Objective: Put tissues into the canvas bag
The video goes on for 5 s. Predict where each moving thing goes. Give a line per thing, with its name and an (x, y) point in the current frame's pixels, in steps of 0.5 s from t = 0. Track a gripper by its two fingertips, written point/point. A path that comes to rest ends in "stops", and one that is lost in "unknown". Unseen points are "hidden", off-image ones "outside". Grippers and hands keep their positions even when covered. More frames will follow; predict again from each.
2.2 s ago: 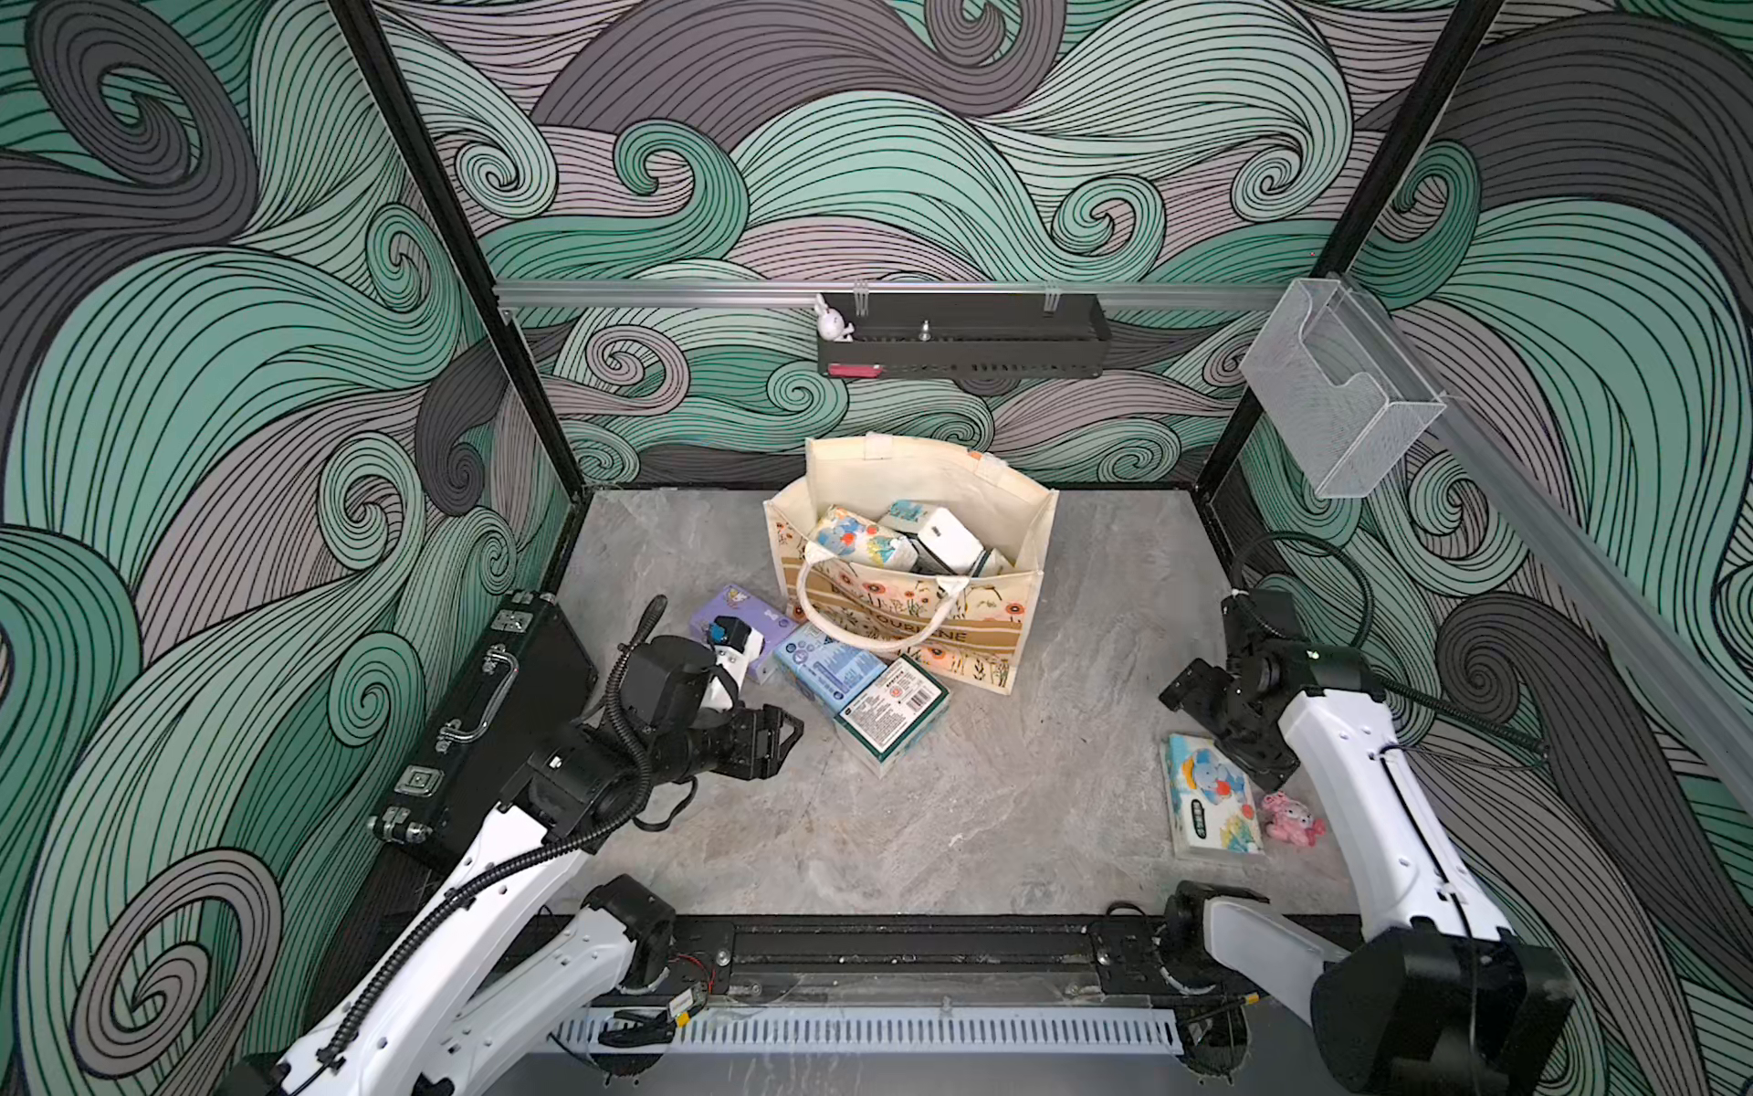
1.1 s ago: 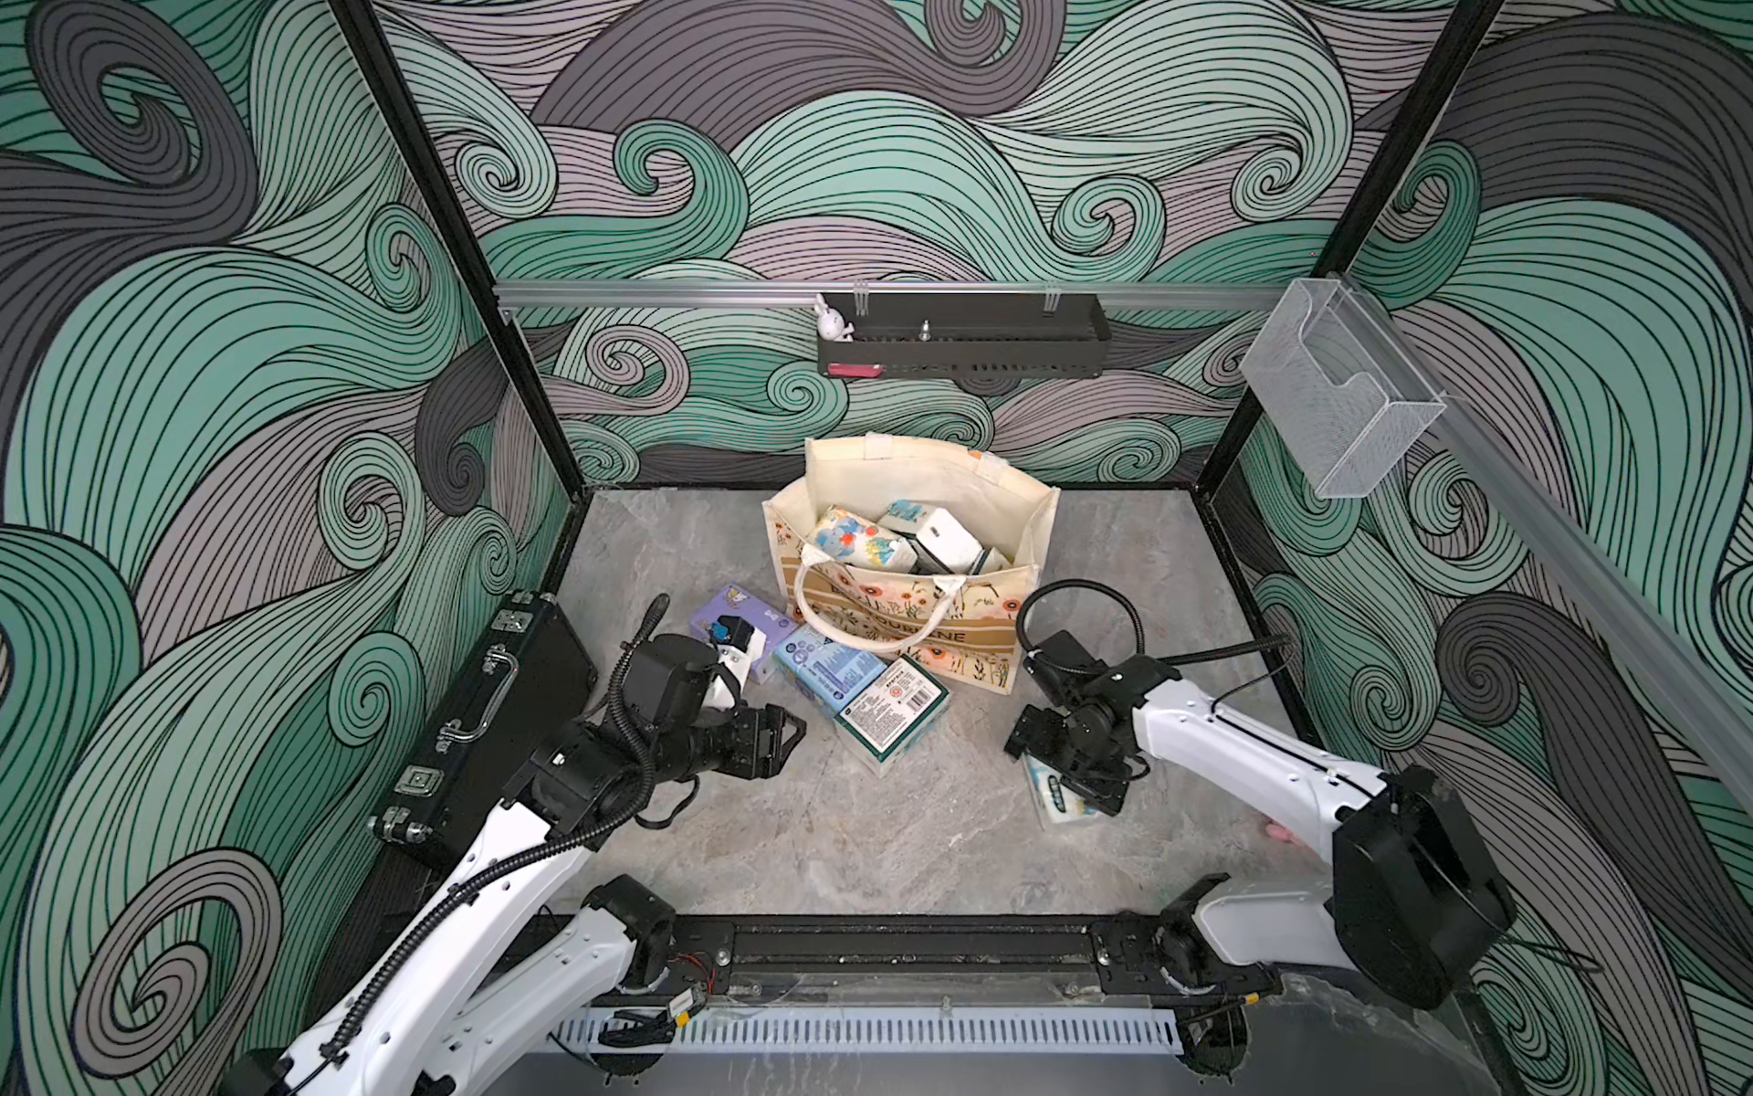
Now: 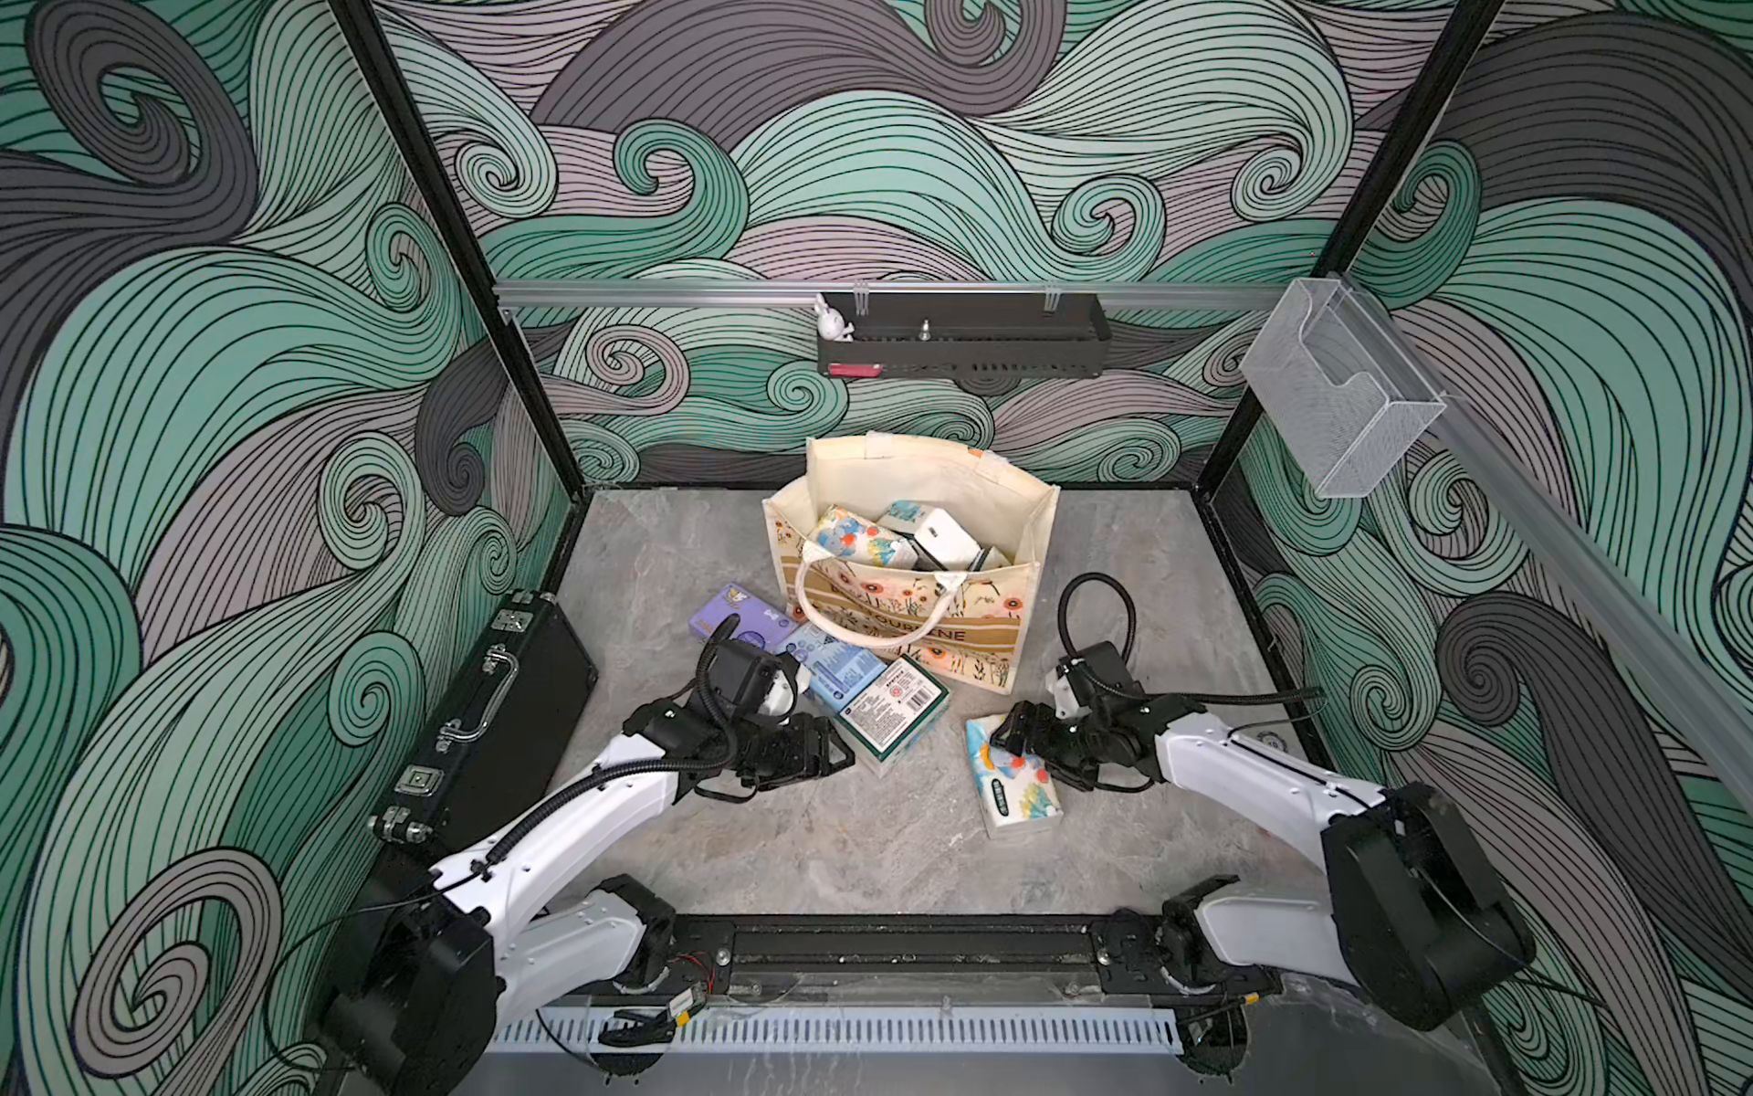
multicoloured tissue pack: (1011, 770) (981, 786) (977, 788) (970, 792) (970, 792) (970, 792) (969, 791) (966, 789) (963, 789) (970, 779) (987, 761)
robot's left gripper: (814, 768)/(852, 758) (853, 753)/(889, 743) (895, 777)/(933, 769) (905, 769)/(943, 762) (914, 772)/(947, 767) (919, 780)/(946, 776) (926, 788)/(944, 786) (925, 795)/(936, 794) (921, 799)/(932, 798) (913, 801)/(930, 800) (883, 708)/(915, 708)
robot's right gripper: (992, 743)/(1038, 767) (993, 738)/(1040, 763) (990, 762)/(1026, 789) (972, 749)/(996, 779) (997, 748)/(1026, 781) (992, 756)/(1019, 792) (990, 764)/(1018, 800) (980, 767)/(1008, 805) (953, 768)/(980, 802) (961, 770)/(979, 790) (982, 764)/(997, 774)

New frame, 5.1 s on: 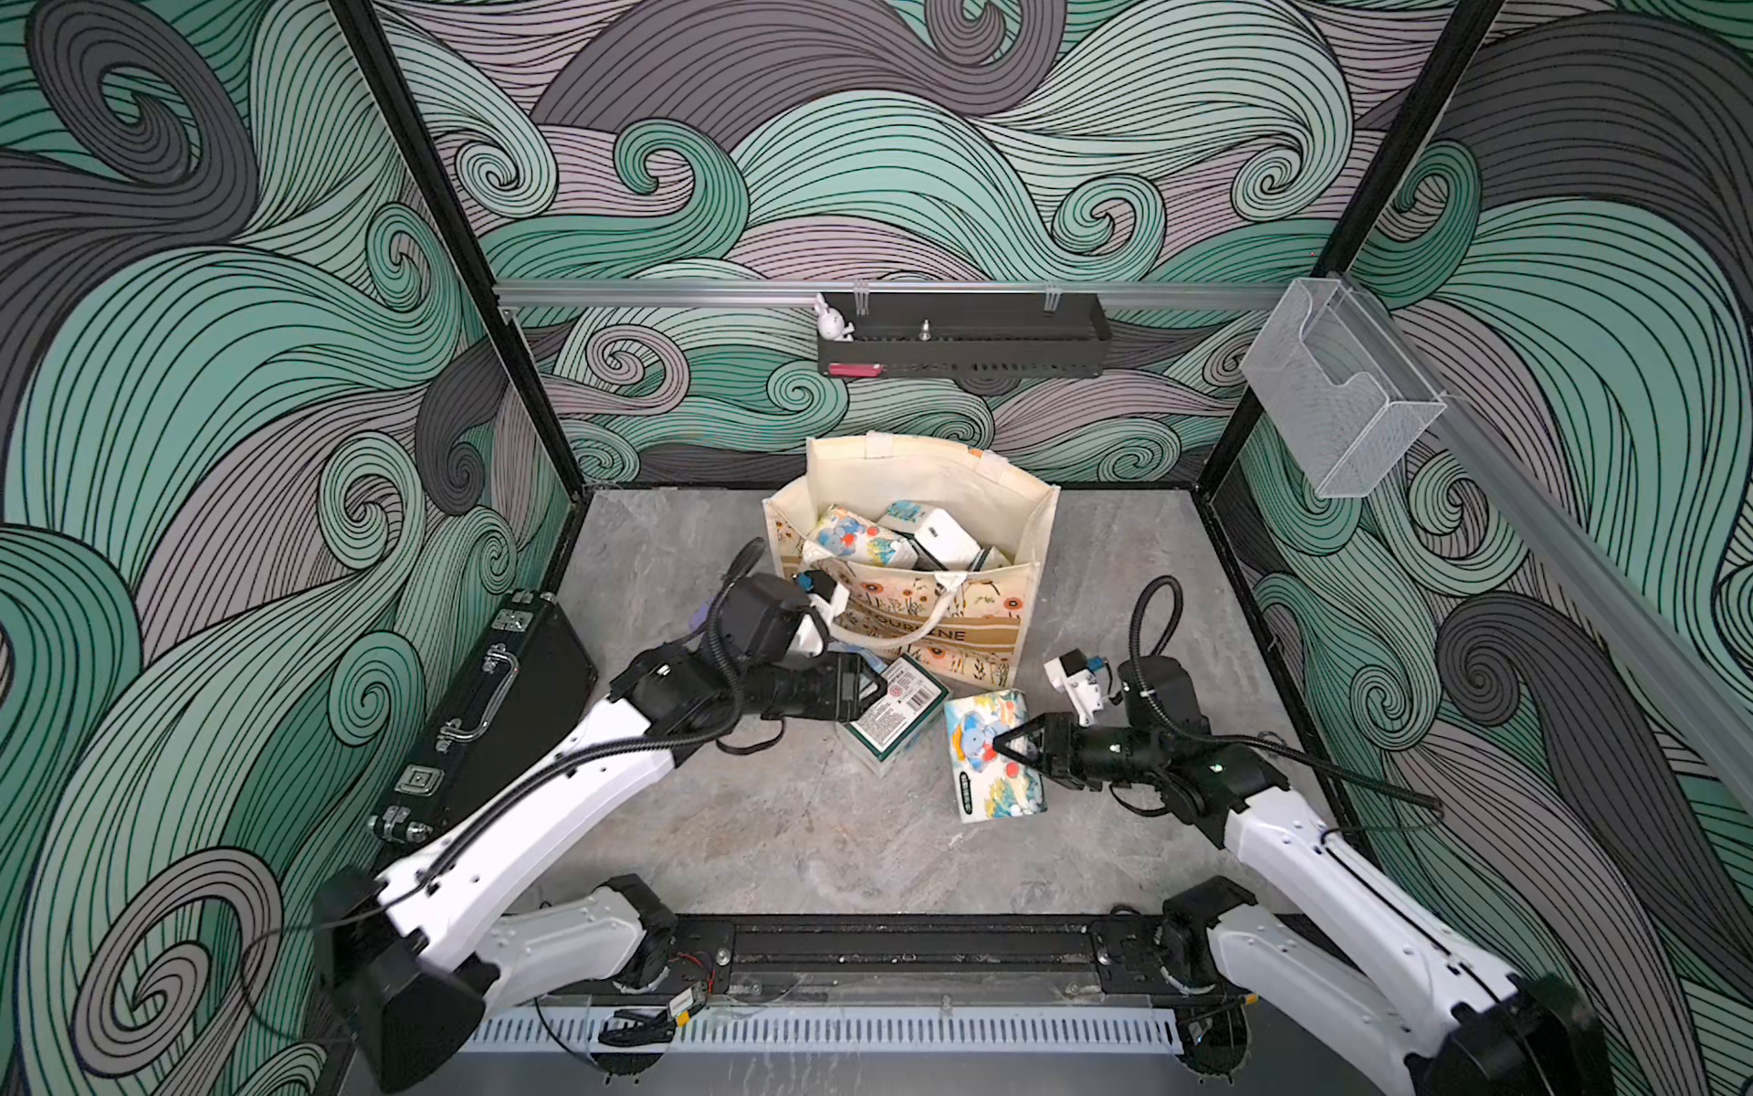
multicoloured tissue pack: (991, 756) (1005, 601) (952, 473) (887, 460) (868, 502) (860, 520) (860, 523) (862, 522) (869, 524) (880, 536) (885, 543)
robot's left gripper: (852, 687)/(886, 689) (730, 692)/(800, 706) (720, 707)/(790, 726) (725, 709)/(794, 728) (729, 709)/(798, 728) (730, 709)/(799, 727) (737, 711)/(806, 727) (808, 696)/(858, 701) (846, 694)/(889, 692) (870, 754)/(915, 753) (853, 689)/(908, 692)
robot's right gripper: (994, 745)/(1009, 753) (1015, 582)/(1028, 587) (965, 442)/(978, 449) (874, 465)/(896, 466) (871, 483)/(901, 482) (860, 499)/(910, 495) (963, 535)/(1022, 517) (1011, 691)/(1062, 685) (1008, 726)/(1052, 721) (994, 732)/(1034, 734) (982, 705)/(1020, 711)

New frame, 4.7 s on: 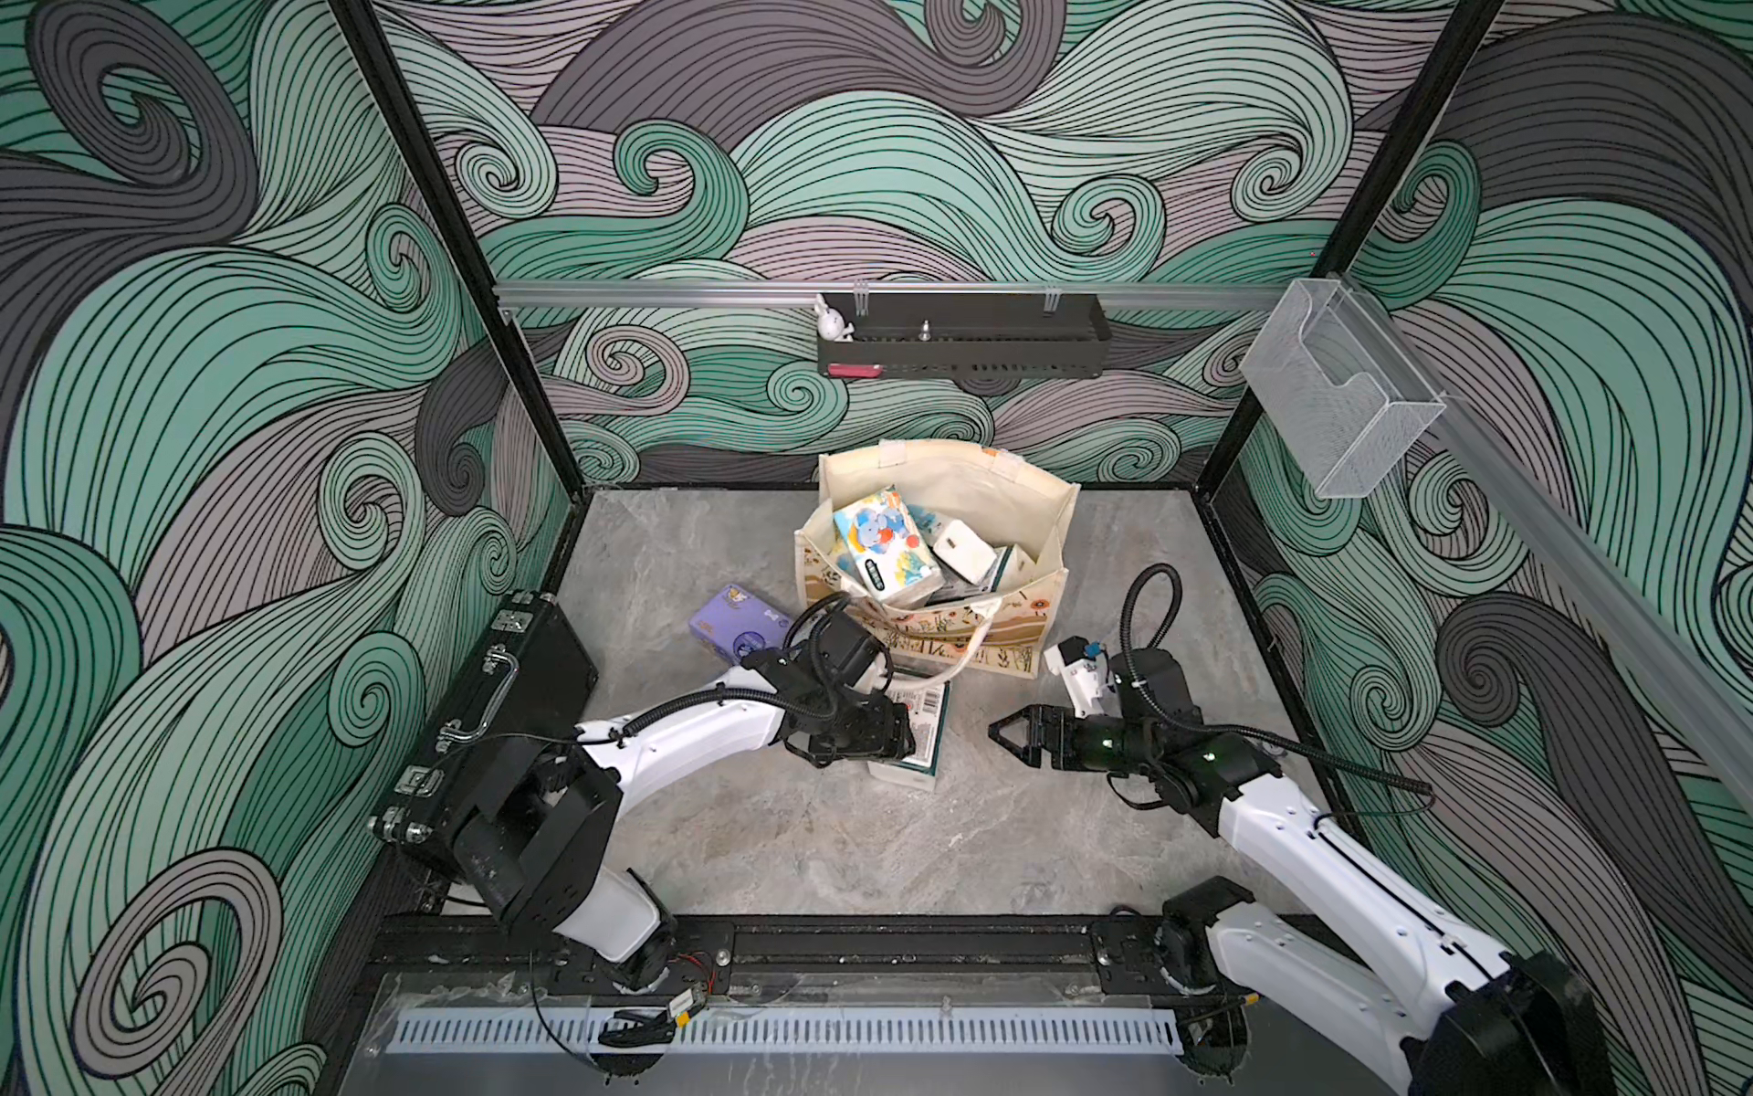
green and white tissue pack: (909, 726) (909, 726) (909, 726) (909, 724) (917, 742) (922, 757) (918, 759) (948, 746) (1037, 653) (1034, 532) (1004, 458)
robot's left gripper: (864, 750)/(913, 749) (832, 683)/(883, 688) (839, 750)/(862, 751) (866, 739)/(892, 739) (886, 770)/(902, 771) (882, 802)/(897, 803) (882, 804)/(896, 805) (858, 761)/(901, 770) (773, 712)/(826, 728) (714, 714)/(786, 742) (704, 713)/(776, 748)
robot's right gripper: (990, 731)/(1029, 735) (977, 698)/(1012, 707) (967, 715)/(1001, 735) (947, 725)/(980, 747) (953, 749)/(987, 771) (946, 752)/(978, 778) (919, 754)/(942, 774) (940, 757)/(956, 767) (1048, 659)/(1067, 654) (1038, 491)/(1072, 479) (1002, 462)/(1041, 444)

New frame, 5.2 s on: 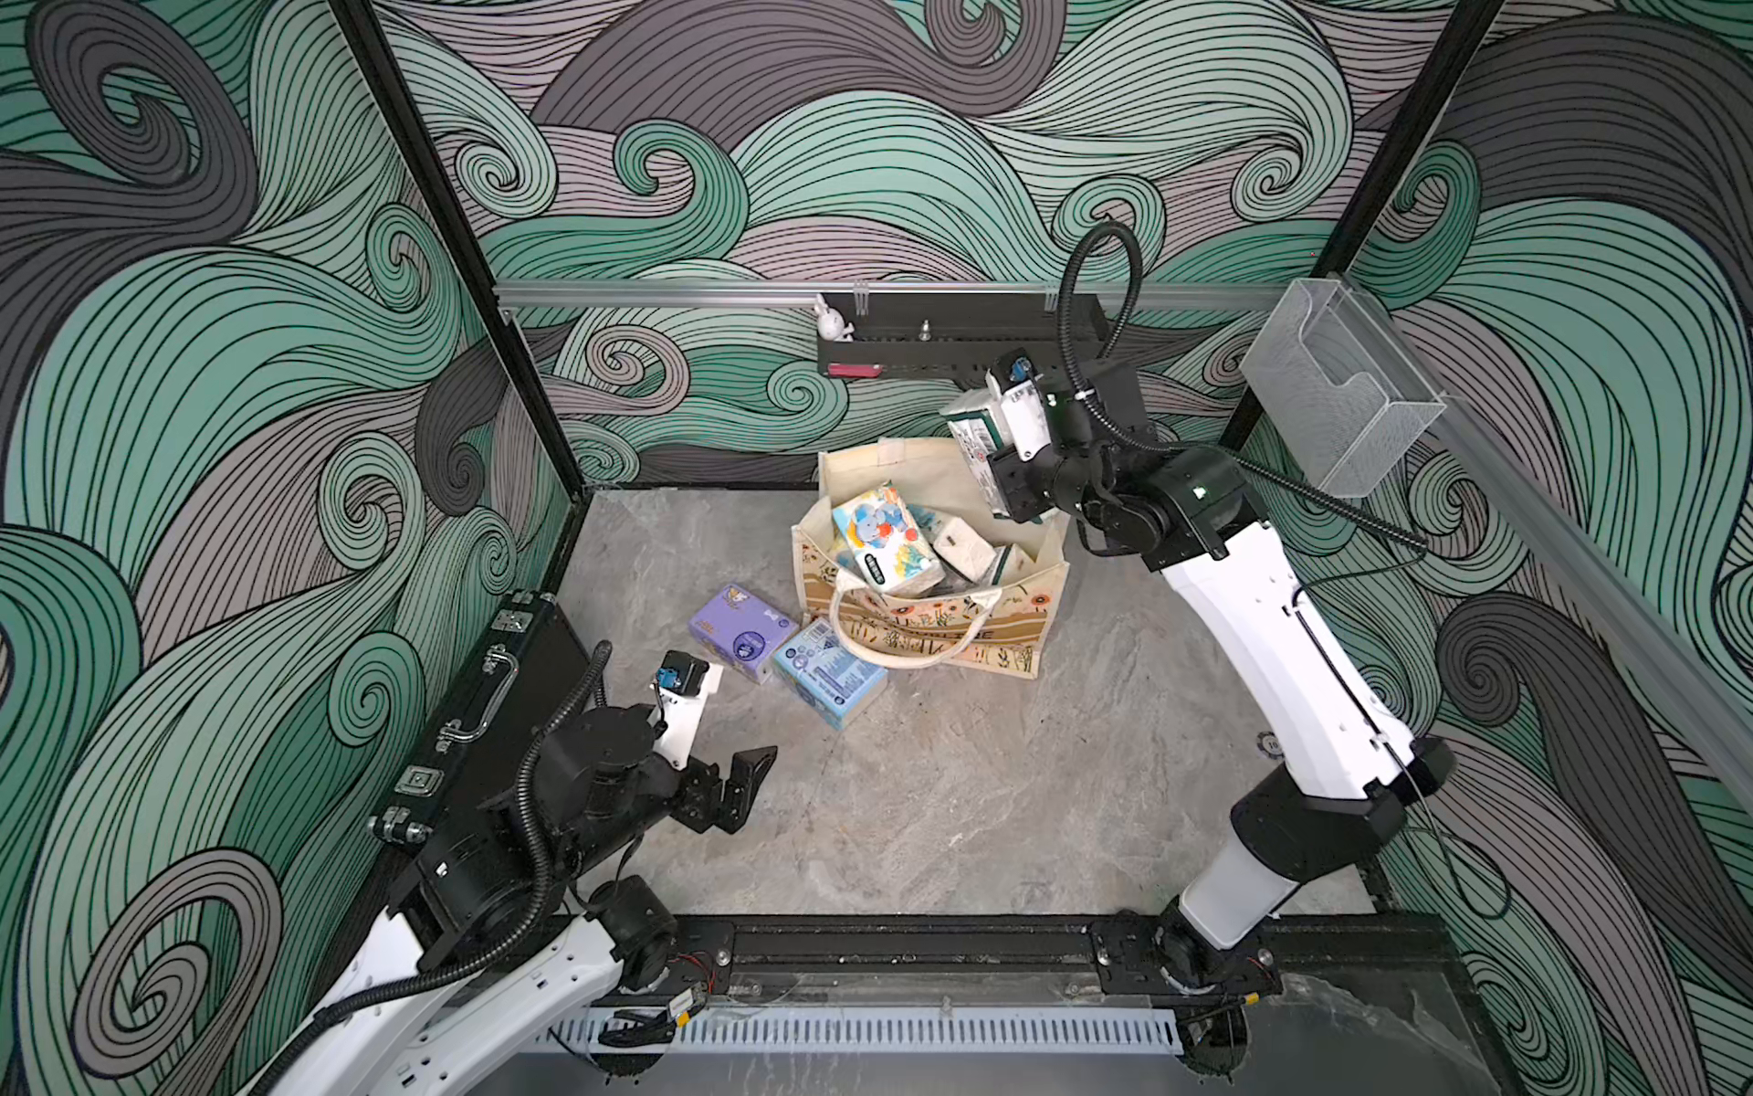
green and white tissue pack: (994, 458) (981, 493) (981, 529) (978, 521) (986, 533) stops
purple tissue pack: (742, 627) (742, 627) (742, 627) (742, 627) (742, 627) (742, 627) (742, 627) (743, 629) (752, 652) (800, 766) (814, 790)
light blue tissue pack: (830, 669) (830, 669) (830, 669) (830, 669) (830, 669) (830, 669) (830, 669) (830, 669) (842, 677) (904, 712) (904, 712)
robot's left gripper: (705, 713)/(776, 748) (707, 713)/(778, 748) (707, 712)/(778, 747) (706, 711)/(778, 745) (705, 710)/(777, 743) (710, 710)/(782, 743) (723, 676)/(792, 685) (722, 585)/(765, 575) (723, 620)/(762, 610) (773, 736)/(812, 724) (766, 726)/(813, 710)
robot's right gripper: (993, 464)/(1032, 444) (971, 489)/(1003, 465) (974, 535)/(1016, 505) (978, 485)/(994, 477) (965, 512)/(972, 509) (979, 504)/(1007, 495) (1047, 688)/(1085, 677) (1040, 739)/(1075, 729) (1029, 740)/(1062, 729) (986, 746)/(1016, 740) (944, 774)/(975, 770)

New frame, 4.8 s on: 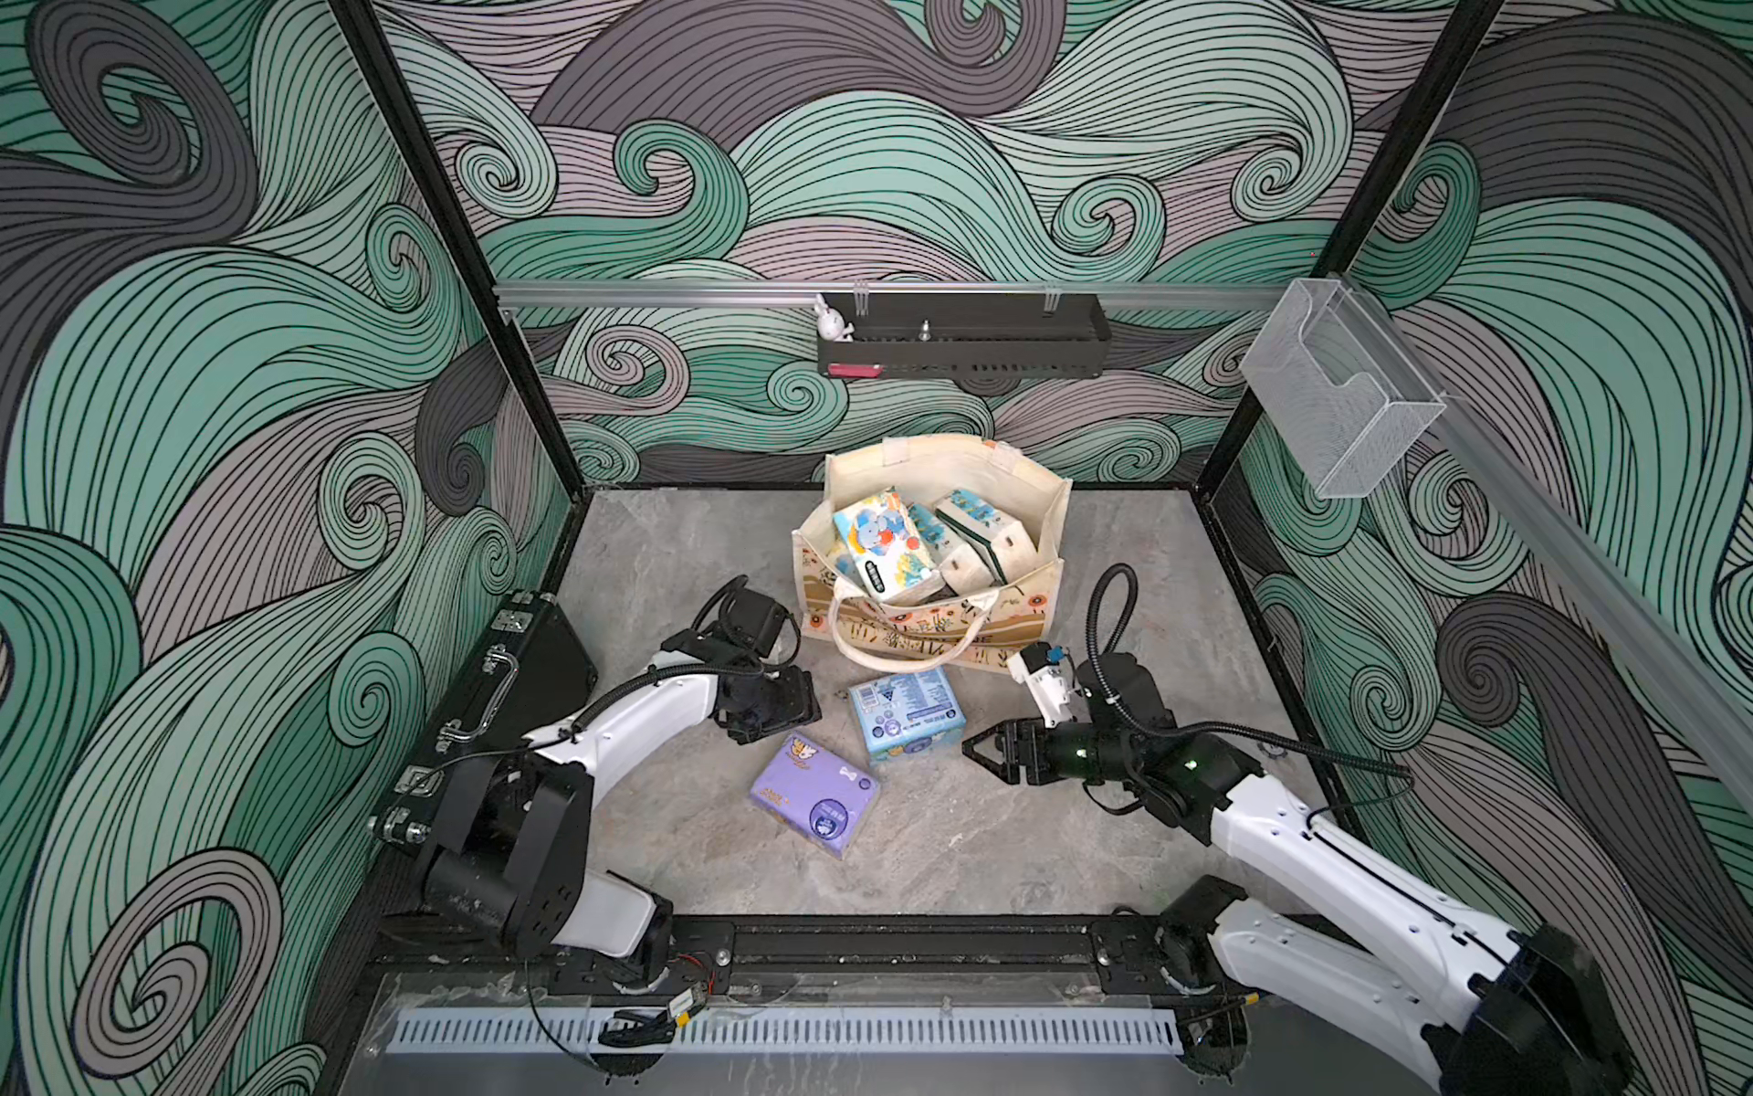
purple tissue pack: (814, 789) (816, 792) (852, 800) (855, 797) (857, 795) (857, 795) (902, 740) (991, 629) (1027, 563) (1012, 540) (1016, 560)
robot's left gripper: (776, 728)/(819, 714) (760, 769)/(799, 755) (801, 783)/(824, 769) (806, 796)/(815, 790) (809, 797)/(810, 796) (807, 798)/(809, 798) (786, 799)/(825, 781) (782, 557)/(834, 557) (787, 500)/(832, 503) (809, 468)/(841, 470) (832, 498)/(834, 498)
robot's right gripper: (963, 748)/(993, 744) (918, 802)/(949, 804) (912, 795)/(943, 800) (912, 801)/(947, 808) (894, 805)/(931, 818) (867, 795)/(895, 810) (886, 789)/(902, 793) (1051, 621)/(1070, 612) (1034, 573)/(1061, 563) (1023, 549)/(1050, 540) (1011, 561)/(1036, 553)

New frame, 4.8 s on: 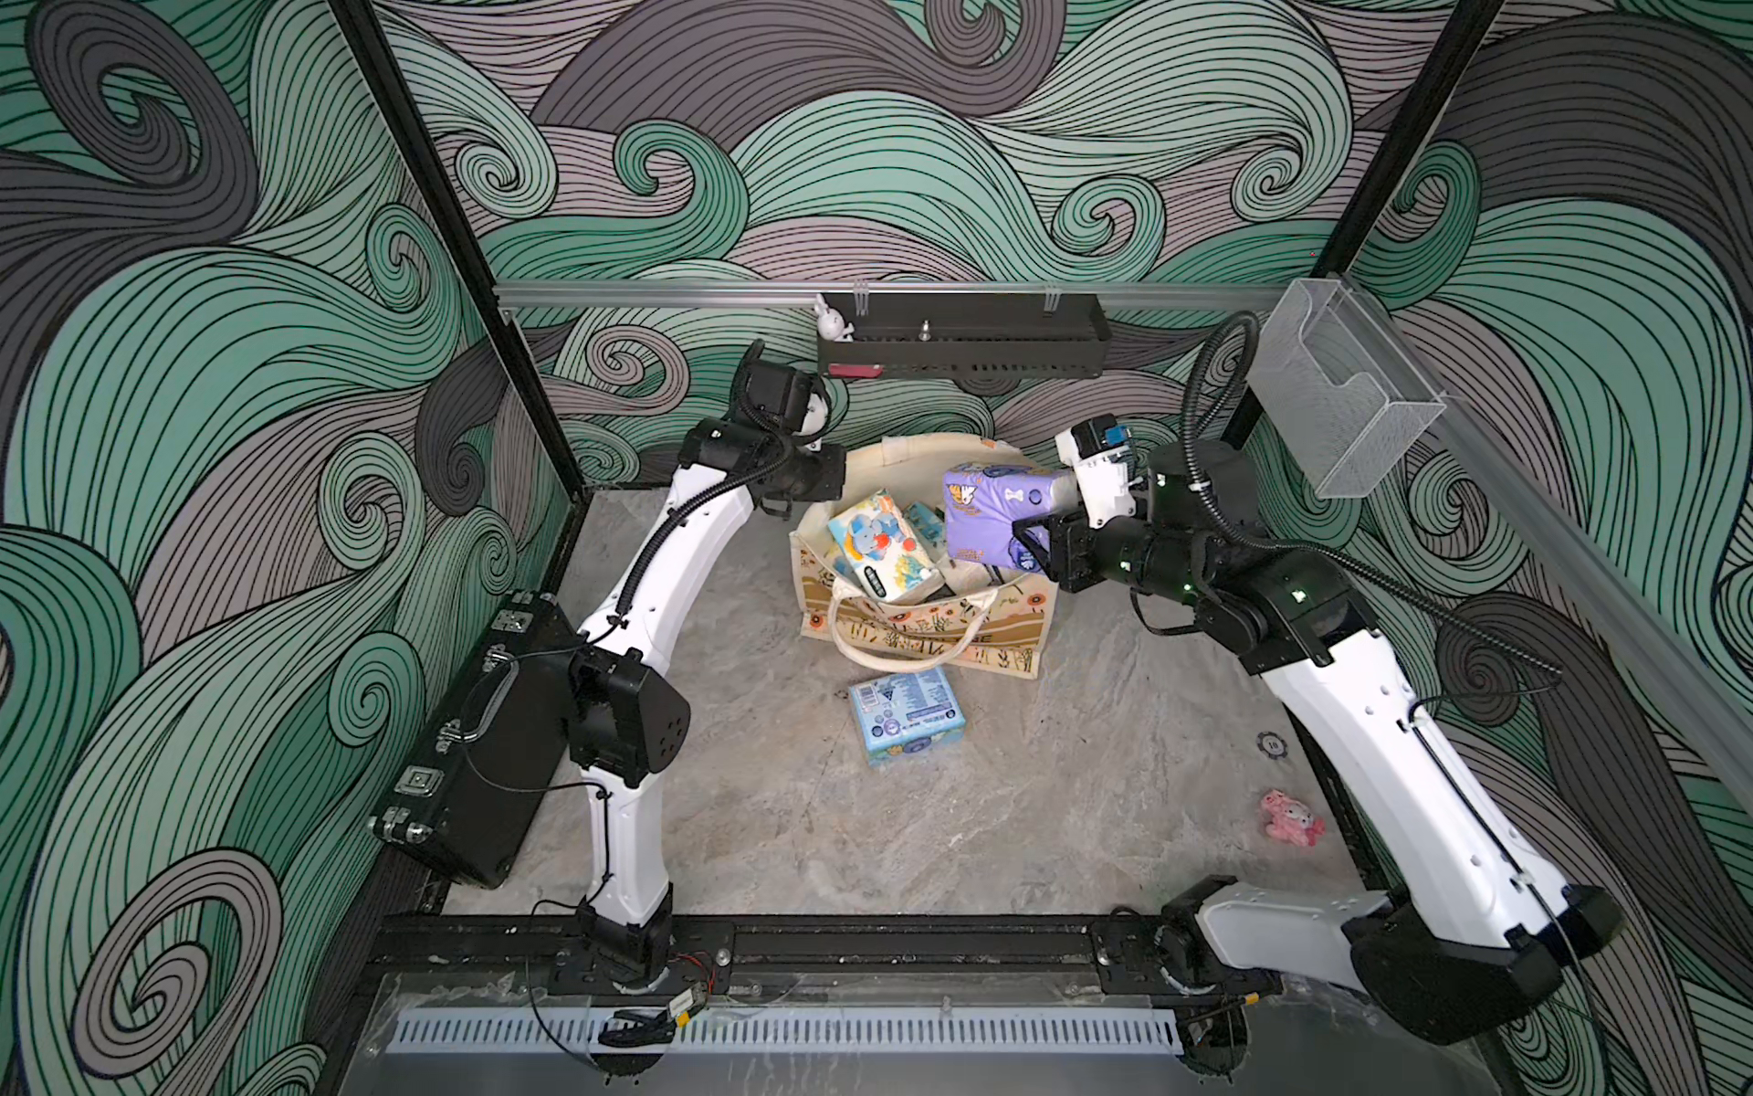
multicoloured tissue pack: (885, 551) (878, 615) (878, 632) (879, 636) (879, 637) (879, 638) (879, 638) (882, 636) (892, 627) (889, 624) (883, 611)
purple tissue pack: (1005, 521) (1033, 619) (1022, 593) (1005, 548) hidden hidden (1010, 584) (1013, 576) (999, 545) (994, 543) hidden
cream canvas bag: (929, 556) (938, 588) (937, 596) (934, 597) (935, 599) (937, 599) (937, 596) (935, 591) (925, 575) stops
robot's left gripper: (832, 479)/(835, 479) (821, 537)/(823, 538) (831, 550)/(833, 550) stops
robot's right gripper: (1016, 527)/(1043, 518) (1038, 641)/(1063, 632) (1103, 548)/(1135, 538) (1035, 556)/(1062, 538) (1044, 563)/(1068, 541) (1019, 580)/(1047, 556) (987, 595)/(1039, 556) (1023, 594)/(1025, 593) (1002, 592)/(1007, 589) (912, 637)/(935, 622) (871, 543)/(897, 532)

